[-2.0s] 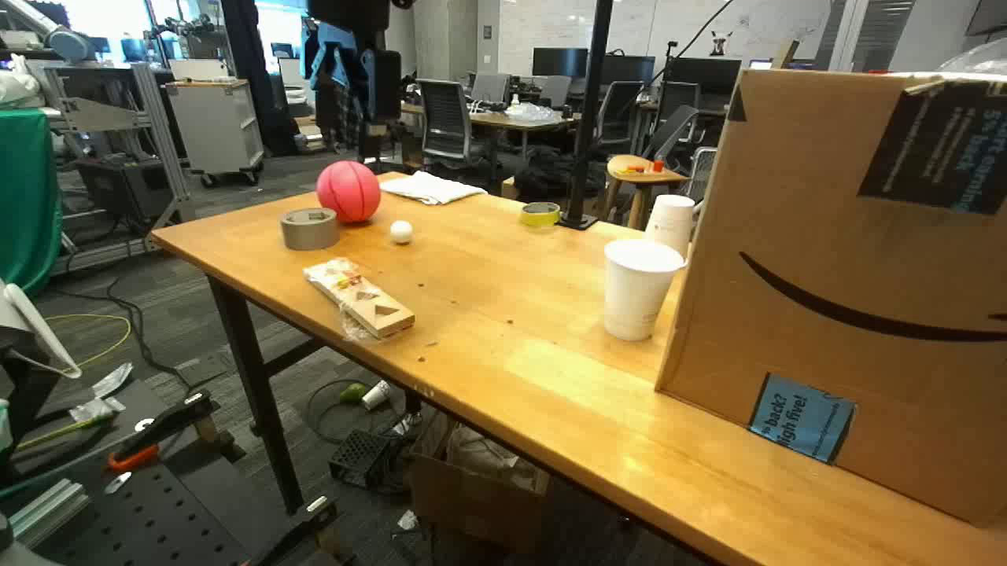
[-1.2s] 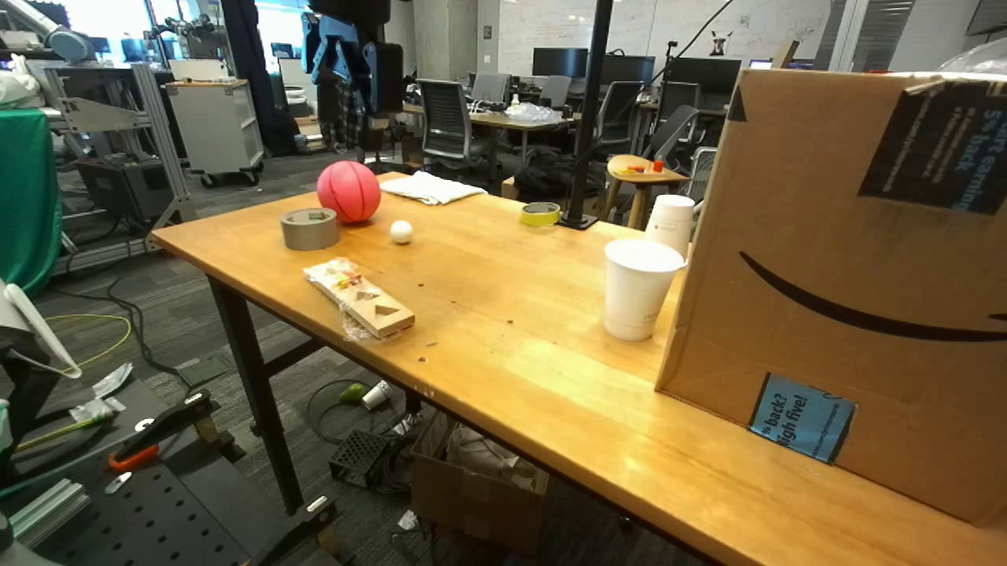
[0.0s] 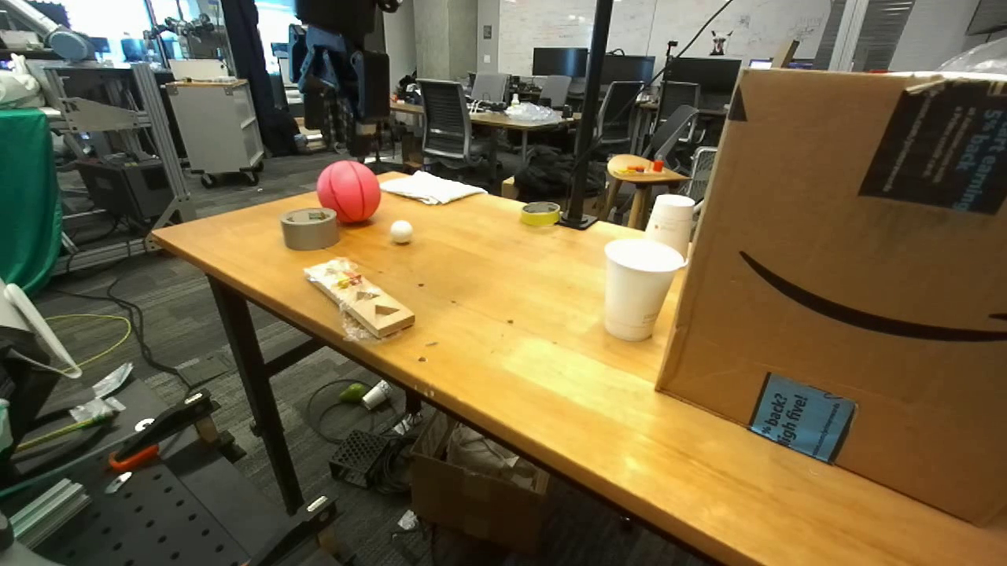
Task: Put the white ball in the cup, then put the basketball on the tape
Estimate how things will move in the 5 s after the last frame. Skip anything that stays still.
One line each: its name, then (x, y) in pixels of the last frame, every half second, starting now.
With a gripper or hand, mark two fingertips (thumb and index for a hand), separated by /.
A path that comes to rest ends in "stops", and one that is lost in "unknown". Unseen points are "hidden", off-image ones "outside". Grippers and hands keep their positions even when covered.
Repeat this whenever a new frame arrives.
gripper: (359, 156)/(317, 132) (333, 134)/(287, 119) (372, 134)/(328, 122) (421, 152)/(378, 144) (440, 180)/(398, 172) (440, 207)/(398, 198) (435, 214)/(393, 205) (413, 216)/(371, 208) (409, 223)/(367, 215) (415, 221)/(373, 214) (431, 231)/(390, 224)

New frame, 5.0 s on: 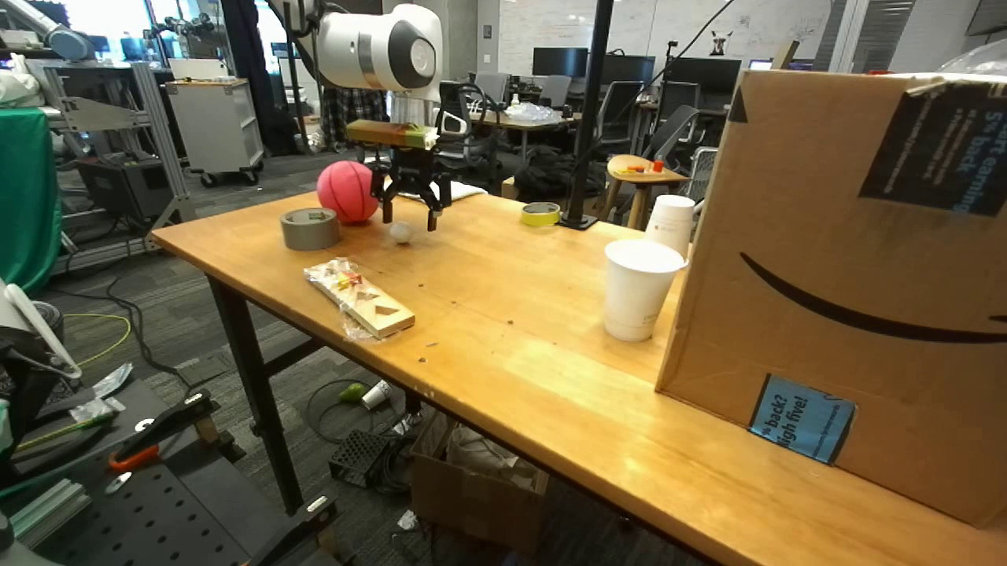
small white ball: (401, 233) (401, 233) (406, 234) (416, 225) (427, 216) (476, 202) (550, 184) (621, 174) (680, 194) (683, 200) (678, 204)
gripper: (431, 231)/(390, 224) (433, 233)/(392, 226) (424, 237)/(400, 233) (422, 237)/(403, 234) (433, 227)/(414, 225) (474, 203)/(455, 202) (553, 181)/(532, 186) (643, 161)/(619, 175) (700, 180)/(674, 199) (717, 185)/(689, 205) (699, 192)/(671, 213)

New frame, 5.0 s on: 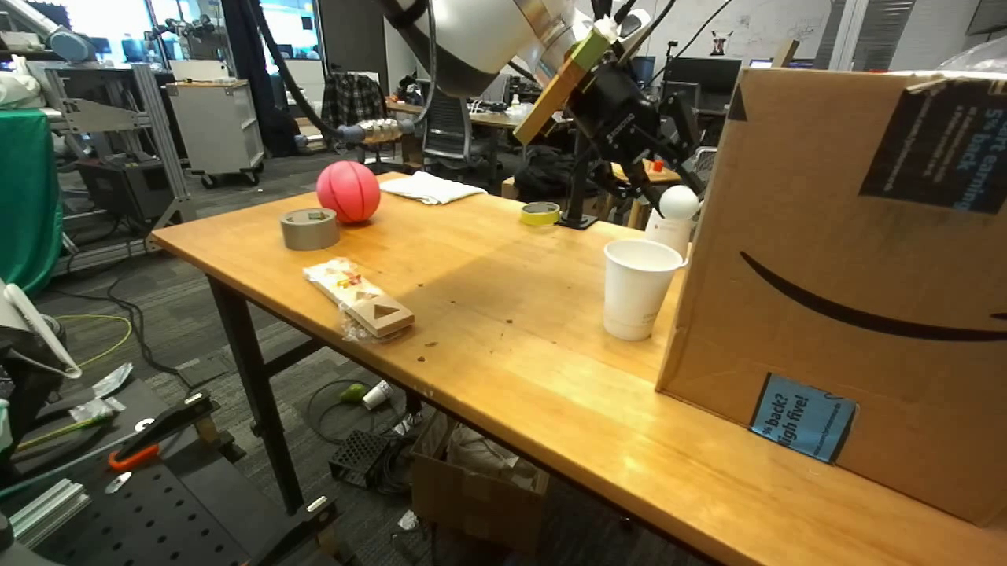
small white ball: (678, 204) (621, 218) (613, 221) (617, 222) (623, 223) hidden hidden hidden hidden hidden hidden
gripper: (699, 192)/(671, 213) (637, 207)/(612, 225) (633, 210)/(609, 228) (636, 211)/(611, 229) (644, 213)/(619, 229) (648, 212)/(620, 230) (660, 195)/(605, 230) (608, 195)/(558, 218) (482, 181)/(439, 183) (389, 160)/(344, 152) (340, 154)/(292, 151)

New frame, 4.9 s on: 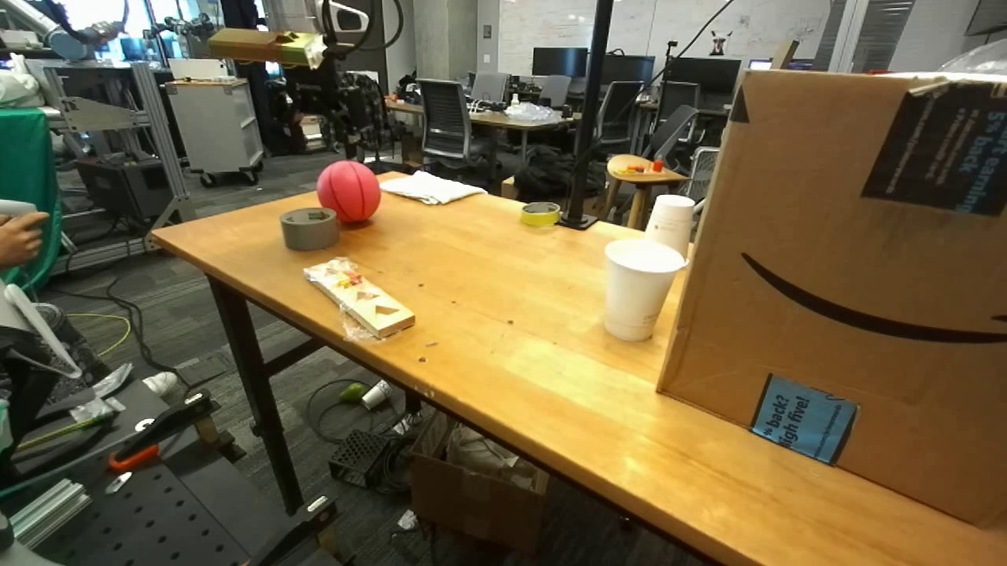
pink mini basketball: (348, 192) (348, 192) (349, 193) (351, 193) (359, 192) (370, 191) (384, 183) (399, 167) (380, 161) (337, 164) (294, 169)
operator's hand: (11, 215)/(47, 215) (83, 226)/(117, 226) (95, 248)/(127, 249) (102, 272)/(134, 273) (92, 271)/(124, 274) (78, 265)/(111, 269) (47, 249)/(80, 254) (9, 230)/(42, 234) outside outside (10, 189)/(37, 195)
gripper: (351, 157)/(304, 152) (319, 144)/(272, 145) (344, 143)/(300, 149) (356, 161)/(315, 167) (388, 169)/(350, 176) (393, 172)/(367, 177) (394, 171)/(381, 174) (409, 148)/(400, 150) (398, 141)/(387, 144) (348, 146)/(337, 149) (300, 149)/(289, 152)

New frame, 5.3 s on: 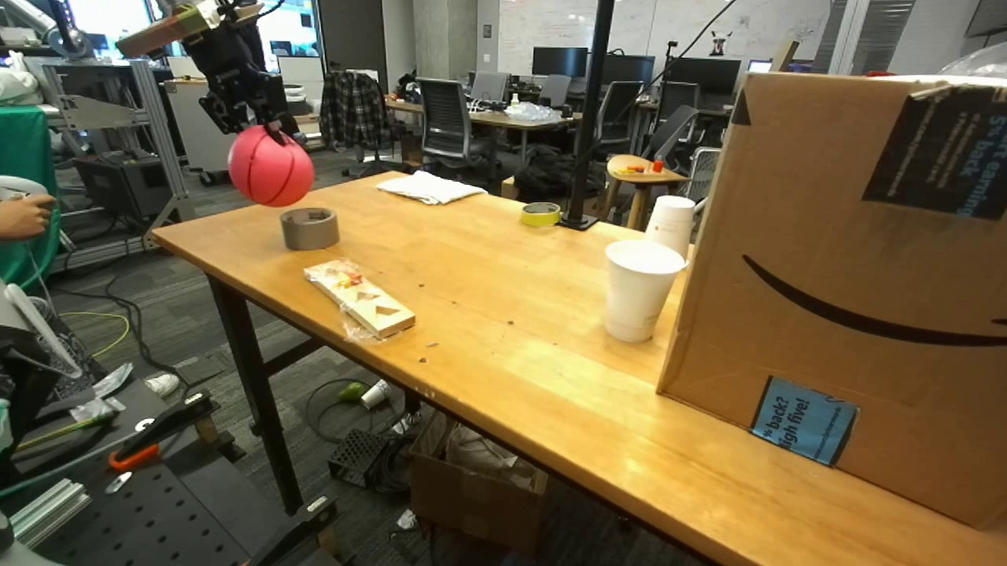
pink mini basketball: (271, 167) (277, 167) (296, 173) (318, 176) (333, 179) (335, 181) (332, 187) stops
gray duct tape roll: (310, 228) (310, 228) (310, 228) (320, 228) (327, 228) stops
operator's hand: (24, 195)/(53, 200) (45, 209)/(76, 210) (53, 228)/(85, 230) (30, 226)/(61, 229) (11, 224)/(40, 228) (2, 222)/(23, 228) (5, 226)/(33, 233) (6, 221)/(34, 227) (6, 215)/(35, 222) (5, 200)/(33, 205) (5, 190)/(33, 197)
gripper: (281, 145)/(267, 150) (285, 146)/(271, 151) (304, 151)/(291, 156) (332, 157)/(320, 162) (343, 158)/(331, 163) (341, 162)/(330, 166) (340, 163)/(319, 171) (344, 157)/(304, 173) (343, 157)/(304, 172) (342, 148)/(302, 163) (345, 125)/(306, 142)

